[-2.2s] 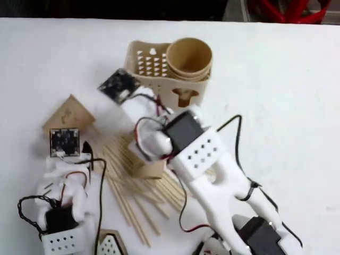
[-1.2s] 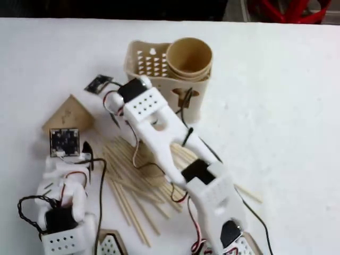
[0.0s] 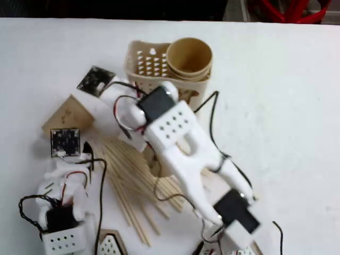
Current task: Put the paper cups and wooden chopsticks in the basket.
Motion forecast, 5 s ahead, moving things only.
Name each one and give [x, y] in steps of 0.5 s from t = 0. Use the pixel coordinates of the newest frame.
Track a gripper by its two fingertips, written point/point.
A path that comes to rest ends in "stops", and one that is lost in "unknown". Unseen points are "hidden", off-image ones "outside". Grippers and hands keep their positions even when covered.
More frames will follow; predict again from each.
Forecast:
brown paper cup: [158, 153] [170, 93] [182, 34] [195, 30] [199, 41] [189, 57] stops
left gripper: [70, 142]/[86, 141] [70, 142]/[86, 141] [70, 142]/[86, 141] [70, 142]/[86, 141] [70, 142]/[86, 141] [70, 142]/[86, 141] [70, 142]/[86, 141] [64, 141]/[79, 140] [53, 112]/[81, 114] [54, 98]/[83, 97] [63, 105]/[80, 102]
right gripper: [141, 137]/[147, 132] [156, 89]/[162, 84] [171, 41]/[177, 37] [185, 35]/[192, 31] [189, 50]/[196, 45] [175, 90]/[188, 82] [189, 139]/[199, 131] [206, 141]/[216, 137] [209, 141]/[218, 137] stops

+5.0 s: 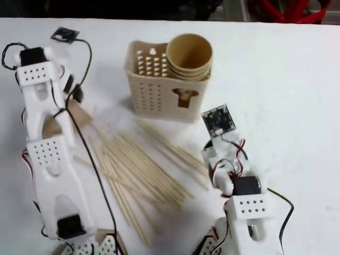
brown paper cup: [66, 120] [56, 116] [57, 81] [120, 47] [193, 32] [209, 31] [201, 43] [191, 55] stops
left gripper: [63, 105]/[80, 102] [57, 102]/[63, 100] [49, 63]/[55, 63] [104, 25]/[112, 27] [170, 12]/[177, 14] [198, 17]/[205, 19] [188, 27]/[197, 29] [166, 36]/[177, 38] [169, 56]/[179, 59] [170, 54]/[182, 56] [147, 46]/[159, 48]

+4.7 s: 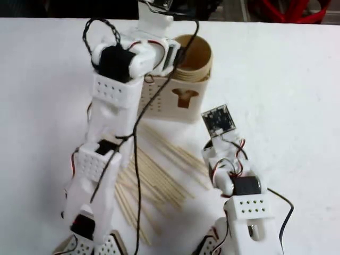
wooden chopstick: [109, 181] [109, 181] [109, 181] [109, 181] [109, 181] [102, 181] [93, 182] [88, 183] stops
left gripper: [171, 53]/[183, 55] [130, 41]/[143, 43] [96, 87]/[113, 88] [89, 112]/[105, 113] [88, 131]/[104, 131] [89, 136]/[103, 136] [90, 138]/[101, 137] [90, 135]/[99, 134] [84, 123]/[92, 122] [62, 109]/[71, 108] [60, 130]/[69, 128]
right gripper: [210, 141]/[219, 137] [210, 141]/[219, 137] [210, 141]/[219, 137] [210, 141]/[219, 137] [210, 141]/[219, 137] [210, 141]/[219, 137] [210, 141]/[219, 137] [210, 141]/[219, 137] [210, 141]/[219, 137] [204, 144]/[213, 139] [174, 158]/[183, 151]

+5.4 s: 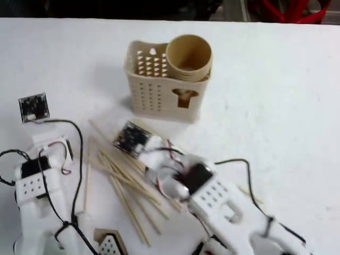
wooden chopstick: [157, 165] [157, 165] [155, 165] hidden hidden [127, 48] [138, 37] hidden hidden [158, 74] [158, 74]
right gripper: [149, 170]/[158, 161] [143, 163]/[152, 154] [142, 158]/[148, 152] [139, 149]/[143, 144] [133, 131]/[137, 127] [123, 48]/[129, 44] [127, 23]/[136, 20] [136, 35]/[151, 30] [147, 73]/[164, 65] [148, 122]/[162, 113] [142, 154]/[154, 144]

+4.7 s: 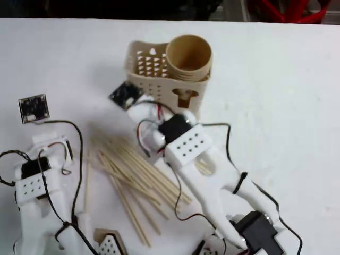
wooden chopstick: [156, 169] [156, 169] [156, 169] [153, 170] [149, 165] [125, 104] [112, 50] [141, 33] [146, 37] [143, 56] [141, 67]
right gripper: [149, 138]/[161, 129] [138, 161]/[150, 151] [135, 164]/[146, 154] [137, 161]/[141, 157] [135, 158]/[139, 154] [123, 108]/[127, 105] [116, 59]/[121, 56] [130, 20]/[138, 17] [142, 34]/[154, 32] [160, 89]/[172, 83] [169, 140]/[181, 132]

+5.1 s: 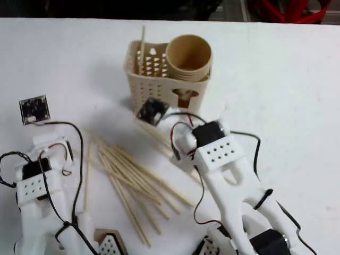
wooden chopstick: [172, 148] [172, 148] [171, 152] [164, 152] [148, 125] [135, 78] [131, 39] [139, 51] [142, 71] stops
wooden chopstick: [180, 150] [180, 150] [176, 153] [169, 152] [153, 126] [139, 78] [134, 37] [142, 52] [143, 77] [140, 77] [140, 71]
left gripper: [58, 150]/[67, 147] [58, 150]/[67, 147] [58, 150]/[67, 147] [58, 150]/[67, 147] [58, 150]/[67, 147] [58, 150]/[67, 147] [58, 150]/[67, 147] [58, 150]/[67, 147] [58, 150]/[67, 147] [59, 149]/[70, 146] [61, 148]/[75, 145]
right gripper: [168, 150]/[180, 141] [168, 161]/[180, 152] [170, 158]/[175, 153] [167, 158]/[172, 153] [162, 139]/[166, 135] [151, 99]/[156, 95] [139, 58]/[145, 55] [140, 50]/[150, 47] [150, 62]/[165, 58] [173, 103]/[189, 96] [186, 134]/[201, 127]

